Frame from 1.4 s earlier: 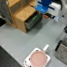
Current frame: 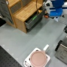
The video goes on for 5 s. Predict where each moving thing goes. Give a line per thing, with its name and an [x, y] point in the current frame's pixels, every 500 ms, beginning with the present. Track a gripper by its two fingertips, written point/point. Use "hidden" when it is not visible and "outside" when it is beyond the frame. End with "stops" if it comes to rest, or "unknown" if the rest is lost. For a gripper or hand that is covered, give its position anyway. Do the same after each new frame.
glass toaster oven door: [66, 33] [66, 33] [66, 33] [66, 33] [66, 33] [66, 33] [66, 33] [66, 33] [65, 32] [63, 32] [60, 32]
gripper: [58, 17]/outside outside outside outside outside outside outside outside outside [64, 25]/outside [58, 25]/[66, 23]

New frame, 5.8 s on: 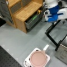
glass toaster oven door: [59, 32] [58, 33] stops
gripper: [55, 24]/[64, 23] [52, 23]/[61, 22] [53, 22]/[61, 21] [55, 23]/[63, 22] [58, 25]/[66, 23] [59, 26]/outside [62, 30]/outside [64, 31]/outside [66, 32]/outside stops

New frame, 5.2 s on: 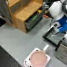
gripper: [66, 33]/outside outside outside outside outside outside outside outside outside outside outside

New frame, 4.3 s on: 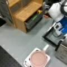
metal oven tray: hidden hidden [66, 38] [64, 37] [64, 36] stops
teal bowl: hidden hidden [66, 33] [66, 32] stops
gripper: outside outside outside [65, 29]/[66, 28] [65, 29]/[66, 28] [65, 29]/[66, 28] [62, 31]/outside [59, 30]/[66, 25] [57, 28]/[65, 23] [57, 26]/[66, 22] [59, 27]/outside

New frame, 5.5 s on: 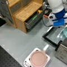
gripper: [60, 27]/outside [60, 27]/outside [60, 27]/outside [60, 27]/outside [60, 27]/outside [60, 27]/outside [59, 27]/outside [59, 27]/outside [59, 28]/outside [59, 29]/outside [59, 29]/outside

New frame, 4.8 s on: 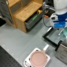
teal bowl: [66, 32] [66, 32] [66, 32] [66, 31] [66, 29] [66, 27] [65, 27] [62, 26] [61, 24] [57, 26] [48, 32]
orange toy pepper: hidden hidden hidden hidden hidden hidden [66, 28] [65, 26] [63, 25] [59, 27] [51, 33]
gripper: [59, 29]/outside [59, 29]/outside [62, 30]/[65, 29] [63, 29]/[63, 29] [62, 27]/[62, 27] [61, 25]/[62, 25] [58, 25]/[58, 25] [54, 23]/[55, 23] [53, 22]/[53, 22] [49, 23]/[49, 23] [40, 28]/[40, 28]

